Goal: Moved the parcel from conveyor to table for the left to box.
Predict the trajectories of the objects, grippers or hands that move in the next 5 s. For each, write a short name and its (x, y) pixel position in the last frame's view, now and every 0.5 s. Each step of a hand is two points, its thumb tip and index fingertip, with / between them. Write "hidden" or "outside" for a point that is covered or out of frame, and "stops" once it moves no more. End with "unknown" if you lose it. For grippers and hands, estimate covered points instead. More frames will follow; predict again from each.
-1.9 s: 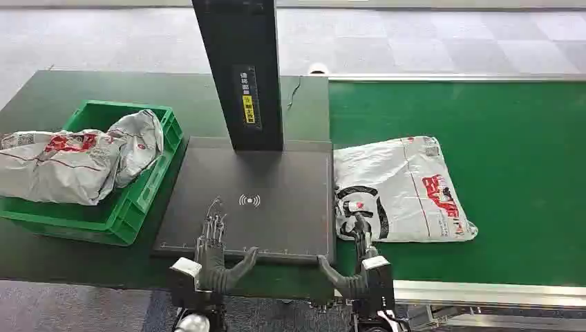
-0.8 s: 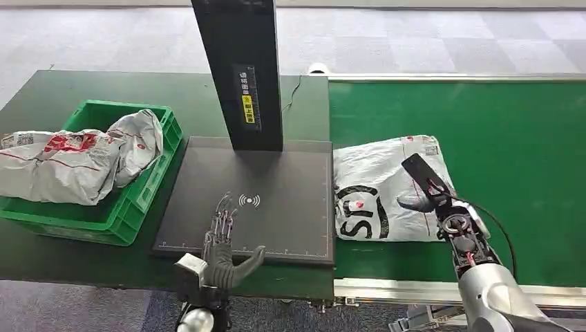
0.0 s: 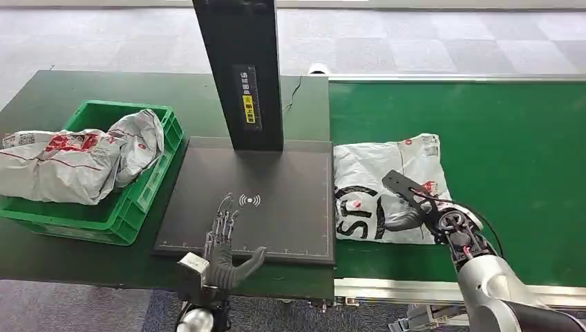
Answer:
white plastic parcel with black and red print: (394, 192) (401, 196) (412, 160) (396, 120) (314, 140) (267, 167) (252, 175) (245, 180) (257, 206) (262, 217) (263, 217)
left robot hand: (264, 248)/(232, 194) (263, 248)/(231, 194) (247, 248)/(209, 200) (234, 243)/(194, 193) (212, 225)/(163, 177) (192, 217)/(139, 171) (187, 217)/(133, 173) (185, 217)/(131, 174) (195, 221)/(140, 174) (203, 224)/(149, 173) (239, 229)/(196, 167)
right robot hand: (385, 224)/(407, 190) (400, 220)/(412, 196) (410, 165)/(425, 144) (409, 138)/(426, 118) (329, 159)/(331, 139) (271, 185)/(261, 165) (247, 200)/(237, 181) (243, 202)/(233, 183) (298, 178)/(306, 141) (348, 169)/(359, 127) (360, 177)/(384, 132)

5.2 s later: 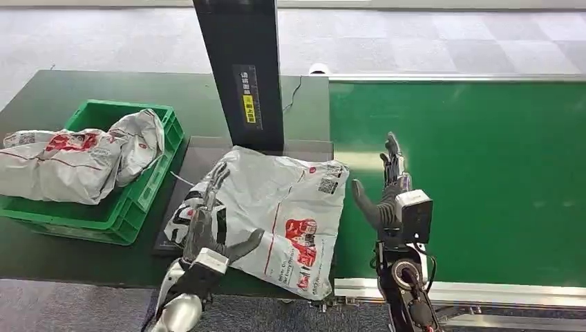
white plastic parcel with black and red print: (263, 217) (262, 217) (261, 216) (259, 210) (250, 182) (200, 152) (132, 116) (61, 72) (44, 80) (64, 121) (68, 147)
left robot hand: (261, 231)/(225, 163) (304, 242)/(310, 177) (311, 232)/(319, 185) (307, 216)/(308, 188) (271, 161)/(262, 141) (190, 137)/(170, 108) (113, 94)/(85, 71) (42, 38)/(13, 28) (47, 40)/(24, 30) (89, 77)/(64, 63) (105, 106)/(81, 94)
right robot hand: (355, 182)/(391, 134) (338, 178)/(385, 123) (334, 170)/(383, 113) (339, 166)/(388, 109) (352, 173)/(405, 121) (365, 185)/(420, 137) (366, 196)/(418, 149) (362, 209)/(410, 163) (355, 215)/(402, 171) (351, 218)/(398, 174) (346, 221)/(391, 176)

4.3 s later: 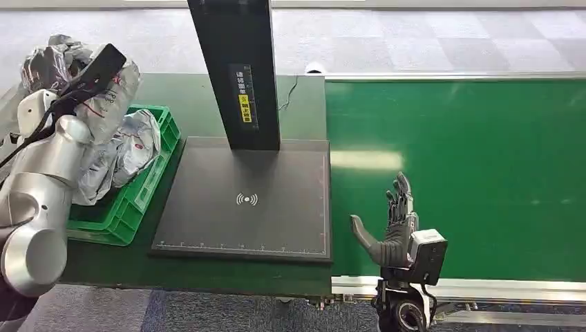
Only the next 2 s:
white plastic parcel with black and red print: (62, 110) (66, 137) (71, 163) (74, 177) (75, 172)
left robot hand: (82, 66)/(57, 50) (98, 94)/(74, 81) (114, 122)/(92, 113) (105, 119)/(80, 115) (59, 70)/(24, 76)
right robot hand: (353, 216)/(401, 173) (348, 220)/(394, 175) (343, 224)/(386, 178) (339, 226)/(381, 179) (336, 228)/(378, 181)

